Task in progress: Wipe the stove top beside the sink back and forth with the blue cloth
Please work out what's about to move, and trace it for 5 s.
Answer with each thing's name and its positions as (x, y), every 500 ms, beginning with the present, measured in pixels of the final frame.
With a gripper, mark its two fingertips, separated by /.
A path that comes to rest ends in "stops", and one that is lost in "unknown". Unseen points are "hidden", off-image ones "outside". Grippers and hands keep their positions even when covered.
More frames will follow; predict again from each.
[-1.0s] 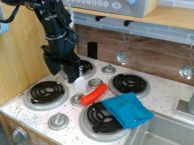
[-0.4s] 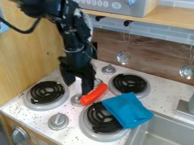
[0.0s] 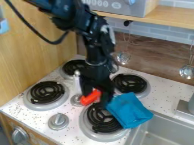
blue cloth: (127, 110) (127, 110) (127, 110) (127, 112) (122, 123) (118, 135) (124, 130) (132, 111) (132, 102) (128, 108) (116, 131)
black robot gripper: (86, 96)/(103, 107) (105, 97)/(122, 107) (114, 98)/(131, 107) (115, 106)/(125, 114) (110, 120)/(116, 127) (105, 135)/(111, 143) (114, 128)/(119, 134) (122, 105)/(127, 111) (122, 98)/(128, 104) (116, 105)/(121, 111) (103, 130)/(109, 137)

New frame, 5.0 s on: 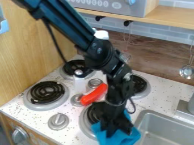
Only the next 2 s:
blue cloth: (116, 131) (114, 137) (130, 113) (126, 101) (119, 105)
black robot gripper: (103, 130)/(109, 137) (101, 136)/(107, 139) (119, 106)/(125, 111) (117, 95)/(124, 100) (106, 92)/(123, 99)

